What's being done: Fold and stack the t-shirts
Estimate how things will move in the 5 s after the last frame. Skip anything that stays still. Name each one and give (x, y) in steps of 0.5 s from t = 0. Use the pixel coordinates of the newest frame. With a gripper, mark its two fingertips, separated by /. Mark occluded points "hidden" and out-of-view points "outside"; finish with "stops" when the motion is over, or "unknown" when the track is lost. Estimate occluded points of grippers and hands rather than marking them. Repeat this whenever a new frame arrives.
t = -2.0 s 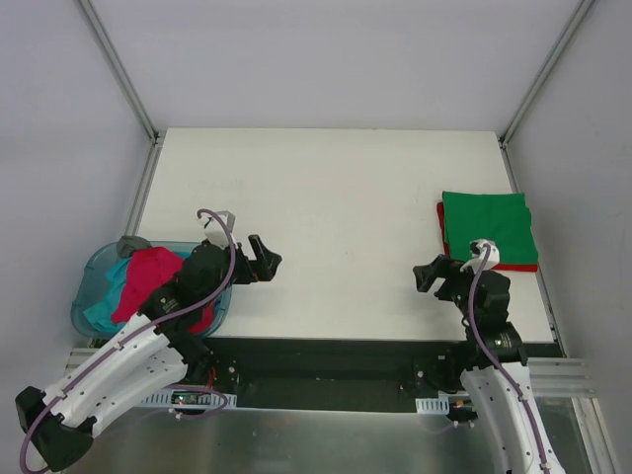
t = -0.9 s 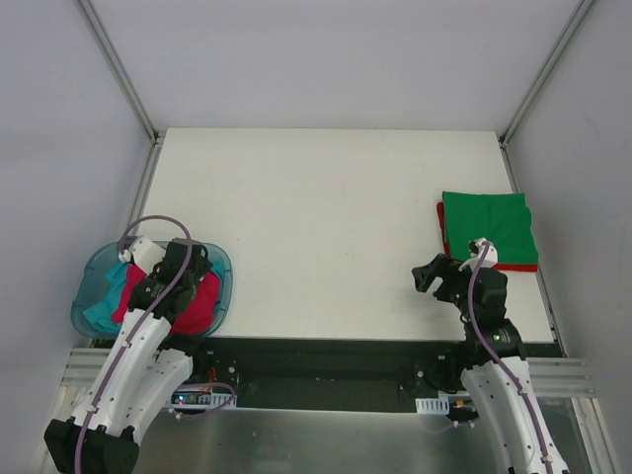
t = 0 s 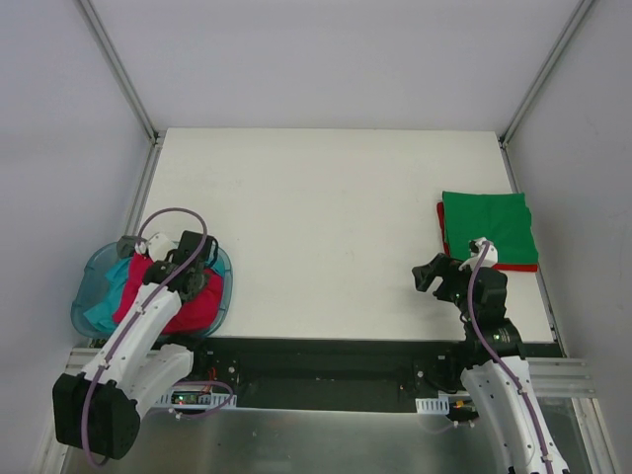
crimson t-shirt: (168, 293) (178, 277) (218, 222) (313, 195) (348, 223) (329, 251) (323, 253) (321, 254) (321, 254) (338, 222) (365, 265)
robot's left gripper: (192, 286)/(193, 284) (178, 245)/(179, 244) (211, 141)/(212, 141) (344, 131)/(345, 132) (329, 153)/(330, 154) (255, 234)/(286, 227) (255, 209)/(287, 203) (251, 220)/(278, 215) (263, 220)/(264, 219) (250, 192)/(251, 192) (241, 212)/(242, 213)
robot's right gripper: (415, 269)/(443, 275) (415, 268)/(443, 275) (415, 268)/(443, 275) (415, 268)/(444, 275) (416, 268)/(444, 276) (413, 274)/(441, 282) (413, 255)/(442, 265) (397, 230)/(425, 241) (402, 231)/(402, 231) (439, 202)/(439, 202) (515, 210)/(515, 210)

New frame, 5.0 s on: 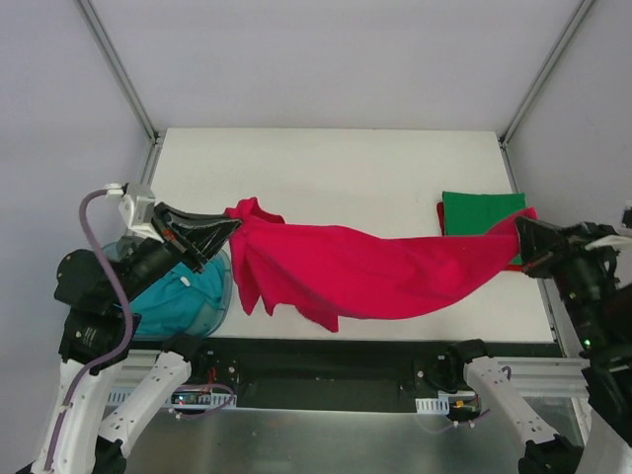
crimson t-shirt: (367, 269) (354, 263) (349, 242) (346, 232) (346, 232) (346, 232) (346, 232) (347, 231) (347, 231) (348, 235) (345, 244)
robot's left gripper: (239, 214)/(240, 215) (250, 197)/(251, 197) (267, 177)/(270, 175) (251, 162)/(270, 150) (261, 241)/(289, 238) (247, 270)/(273, 259) (254, 261)/(271, 253) (263, 251)/(269, 248) (263, 248)/(264, 247) (260, 238)/(261, 237) (233, 224)/(234, 224)
robot's right gripper: (521, 214)/(521, 214) (506, 223)/(506, 223) (447, 192)/(447, 192) (431, 167)/(463, 175) (436, 226)/(466, 239) (429, 241)/(459, 252) (429, 245)/(459, 256) (432, 246)/(463, 257) (431, 248)/(463, 259) (428, 262)/(459, 275) (422, 271)/(453, 284)

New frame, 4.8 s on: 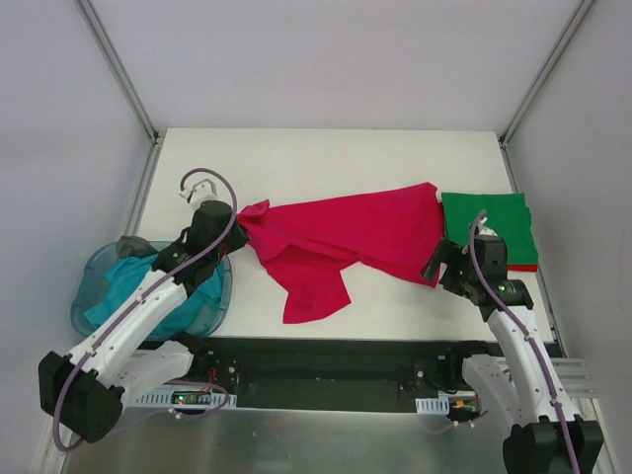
crimson t-shirt: (348, 243) (341, 246) (341, 246) (341, 246) (339, 246) (326, 244) (323, 237) (344, 263) (347, 263) (329, 256) (325, 256)
robot's left gripper: (243, 229)/(244, 229) (228, 225)/(228, 224) (230, 226)/(231, 226) (229, 226)/(230, 226) (229, 227)/(230, 226) (228, 222)/(229, 222) (201, 167)/(202, 167) (118, 144)/(119, 144) (166, 84)/(167, 84) (242, 156)/(271, 147) (243, 147)/(273, 139)
robot's right gripper: (423, 271)/(453, 284) (421, 275)/(450, 289) (420, 280)/(437, 291) (422, 275)/(434, 282) (428, 279)/(430, 280) (434, 252)/(434, 252) (501, 184)/(501, 184) outside (591, 169)/(591, 169) (450, 167)/(460, 170) (428, 157)/(459, 167)

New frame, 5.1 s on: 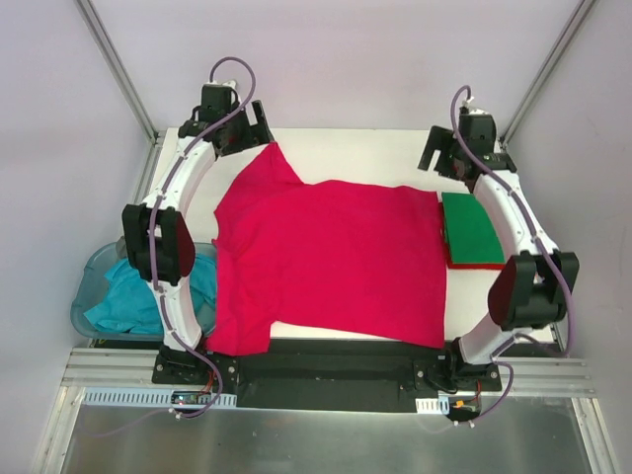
crimson t-shirt: (325, 256) (325, 256) (325, 254) (328, 243) (335, 245) (342, 263) (344, 270) (344, 271) (344, 271) (343, 269) (342, 265)
robot's left gripper: (244, 148)/(274, 139) (269, 179)/(296, 167) (274, 185)/(300, 171) (295, 166)/(314, 148) (288, 163)/(306, 144) (269, 213)/(291, 194) (269, 214)/(295, 197) (274, 206)/(291, 196) (274, 217)/(286, 211) (284, 196)/(287, 194) (299, 176)/(301, 175)
robot's right gripper: (422, 164)/(454, 172) (387, 232)/(417, 237) (387, 246)/(416, 251) (388, 246)/(418, 250) (393, 245)/(423, 249) (400, 249)/(431, 253) (406, 258)/(437, 262) stops

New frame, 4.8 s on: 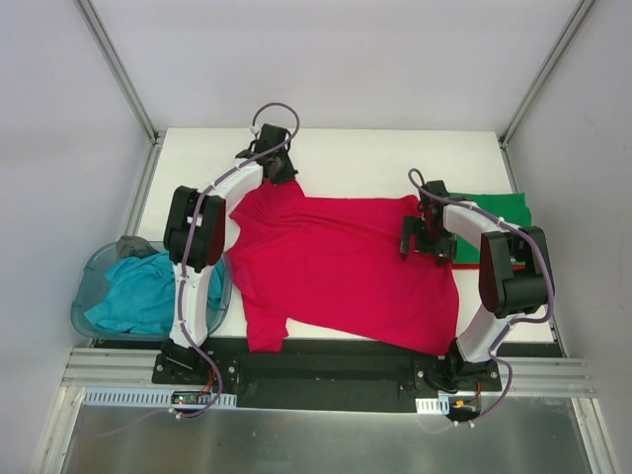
crimson t-shirt: (342, 266) (342, 265) (342, 265) (340, 262) (330, 244) (324, 227) (323, 223) (323, 223) (323, 223) (332, 219) (335, 217)
robot's left gripper: (293, 178)/(294, 178) (296, 170)/(323, 165) (266, 203)/(294, 194) (256, 197)/(282, 183) (250, 178)/(273, 162) (237, 167)/(259, 150) (243, 159)/(268, 145) (261, 202)/(287, 192) (255, 208)/(281, 198) (257, 199)/(283, 188) (261, 188)/(287, 179)
robot's right gripper: (407, 259)/(438, 263) (407, 259)/(439, 263) (401, 230)/(432, 236) (395, 202)/(423, 209) (389, 176)/(414, 186) (405, 152)/(428, 166) (419, 156)/(445, 165) (428, 173)/(442, 177) (437, 176)/(437, 176) (448, 167)/(448, 167) (431, 157)/(461, 159)

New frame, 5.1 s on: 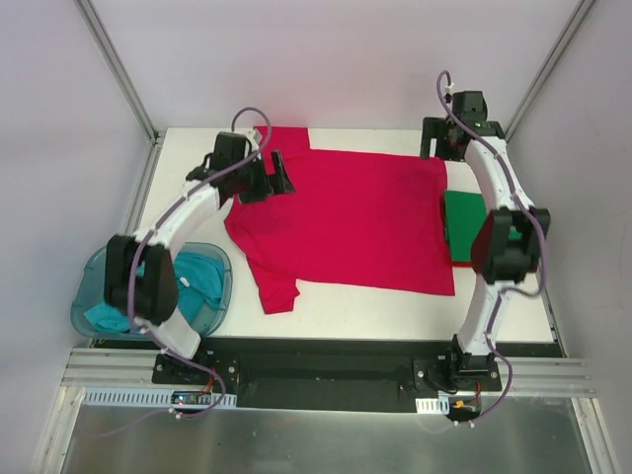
robot's left gripper: (267, 198)/(295, 190) (266, 263)/(297, 256) (256, 269)/(285, 260) (267, 270)/(274, 268) (255, 275)/(256, 274) (251, 281)/(252, 281) (237, 281)/(259, 278) (252, 296)/(287, 291) (250, 317)/(280, 310) (250, 324)/(274, 318) (249, 323)/(267, 319)
robot's right gripper: (425, 158)/(457, 159) (399, 264)/(428, 271) (396, 259)/(424, 268) (399, 259)/(428, 269) (407, 263)/(437, 272) (410, 265)/(441, 274) (411, 267)/(442, 275) (392, 262)/(423, 267) (408, 264)/(441, 270) (415, 267)/(448, 274) (415, 271)/(449, 277)

